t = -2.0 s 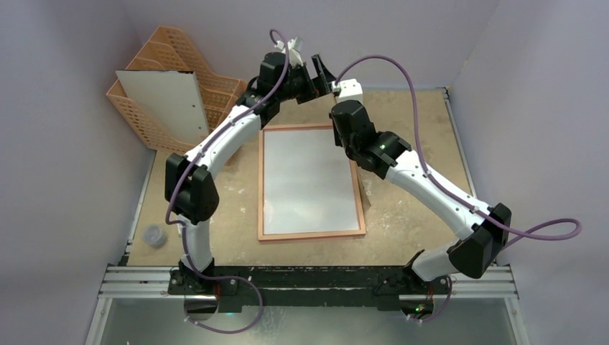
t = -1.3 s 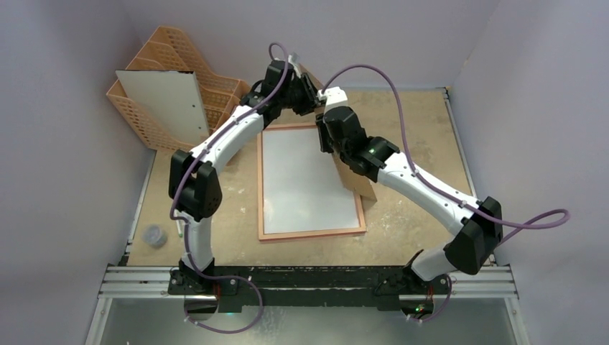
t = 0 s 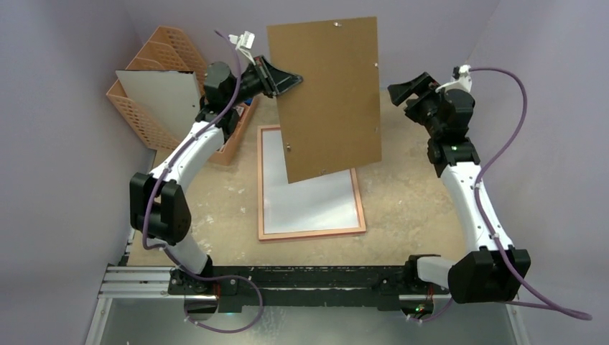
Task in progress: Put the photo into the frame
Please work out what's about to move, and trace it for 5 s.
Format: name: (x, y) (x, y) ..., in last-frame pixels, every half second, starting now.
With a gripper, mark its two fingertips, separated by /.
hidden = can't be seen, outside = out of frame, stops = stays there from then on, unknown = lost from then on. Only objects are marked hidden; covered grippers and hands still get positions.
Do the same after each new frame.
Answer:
brown backing board: (327, 100) (322, 80) (319, 79) (321, 85) (324, 93) (324, 120) (323, 152) (319, 161) (316, 169) (312, 173) (308, 173)
robot's left gripper: (301, 77)/(302, 77) (290, 69)/(291, 69) (283, 58)/(284, 58) (284, 64)/(283, 63) (284, 67)/(284, 66) (284, 81)/(286, 74) (261, 123)/(277, 112) (241, 159)/(258, 148) (246, 191)/(255, 184) (254, 189)/(263, 182) (257, 188)/(264, 183)
robot's right gripper: (391, 86)/(408, 99) (401, 67)/(418, 80) (392, 80)/(408, 85) (381, 89)/(390, 85) (367, 100)/(367, 99) (365, 114)/(365, 114) (358, 143)/(358, 143) (354, 151)/(354, 151) (344, 162)/(344, 162) (339, 168)/(339, 168) (334, 168)/(334, 168)

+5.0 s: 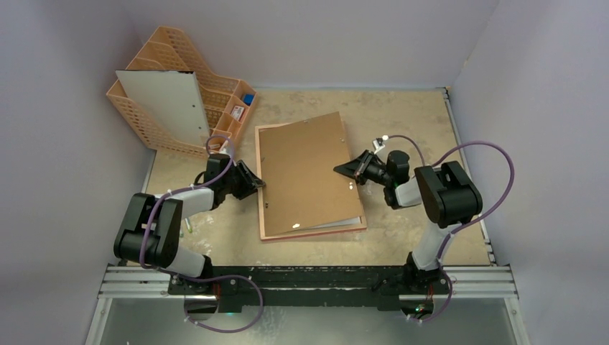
robot's right gripper: (334, 168)/(334, 168) (332, 167)/(337, 172) (332, 172)/(345, 178) (338, 169)/(339, 169) (336, 165)/(336, 165) (336, 165)/(336, 165) (339, 167)/(339, 167) (343, 167)/(343, 167) (345, 164)/(345, 164) (344, 169)/(345, 170) (343, 168)/(351, 172)

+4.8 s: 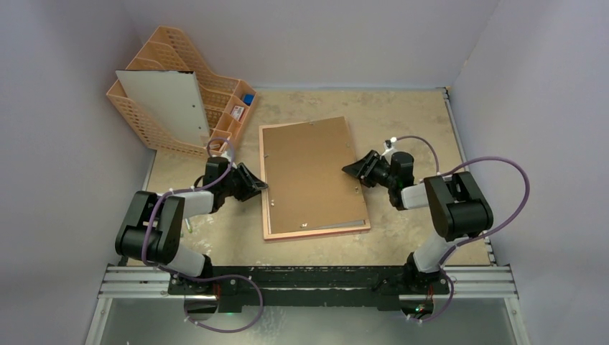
brown backing board: (311, 175) (311, 176) (311, 177) (312, 177) (313, 176) (317, 177) (322, 179) stops
wooden picture frame: (310, 178) (310, 178) (311, 178) (312, 178) (313, 177) (317, 178) (322, 180) stops
robot's left gripper: (261, 190)/(267, 185) (261, 190)/(267, 185) (262, 190)/(267, 185) (261, 190)/(268, 184) (261, 189)/(270, 182) (268, 188)/(273, 184) (272, 194)/(279, 190) (274, 189)/(279, 187) stops
robot's right gripper: (343, 168)/(348, 172) (342, 169)/(351, 174) (336, 171)/(349, 176) (341, 169)/(359, 174) (350, 167)/(368, 172) (349, 172)/(363, 175) (356, 166)/(375, 173) (316, 162)/(320, 164) (285, 161)/(287, 163) (281, 159)/(282, 159) (280, 158)/(280, 158)

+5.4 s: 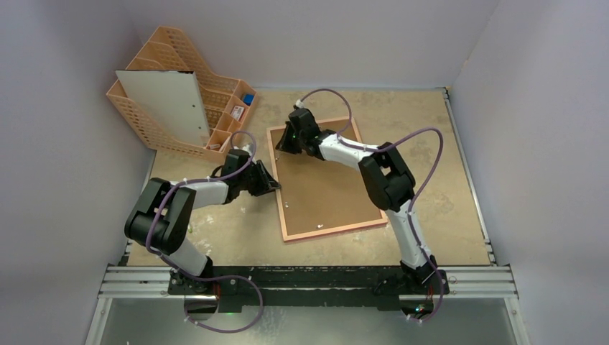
robot's right gripper: (277, 148)/(277, 148) (282, 153)/(284, 153) (279, 156)/(284, 154) (277, 158)/(284, 155) (277, 161)/(284, 158) (285, 156)/(287, 156) (283, 160)/(285, 160) (280, 155)/(281, 154) (279, 154)/(282, 153) (281, 156)/(282, 156) (280, 158)/(280, 158)

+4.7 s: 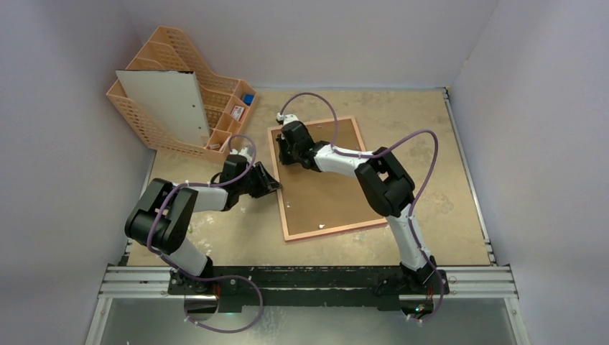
robot's right gripper: (281, 157)/(281, 157) (280, 158)/(280, 158) (279, 157)/(279, 157) (280, 159)/(283, 159) (298, 170)/(304, 171) (294, 202)/(294, 202) (289, 201)/(289, 201) stops

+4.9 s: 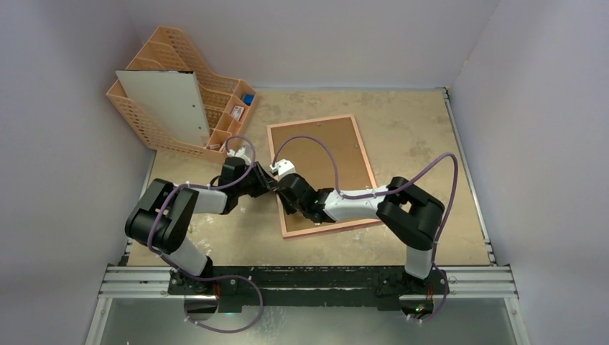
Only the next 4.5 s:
robot's left gripper: (274, 187)/(278, 185) (273, 187)/(277, 184) (272, 186)/(276, 184) (271, 188)/(275, 186) (271, 189)/(275, 187) (271, 190)/(275, 188) (271, 190)/(275, 188) (267, 194)/(275, 190) stops
robot's right gripper: (284, 201)/(284, 201) (281, 200)/(281, 200) (280, 200)/(280, 200) (278, 201)/(278, 201) (279, 201)/(281, 202) (280, 203)/(282, 204) (275, 203)/(277, 203) (293, 184)/(297, 184) (348, 170)/(368, 175) (355, 189)/(372, 194)

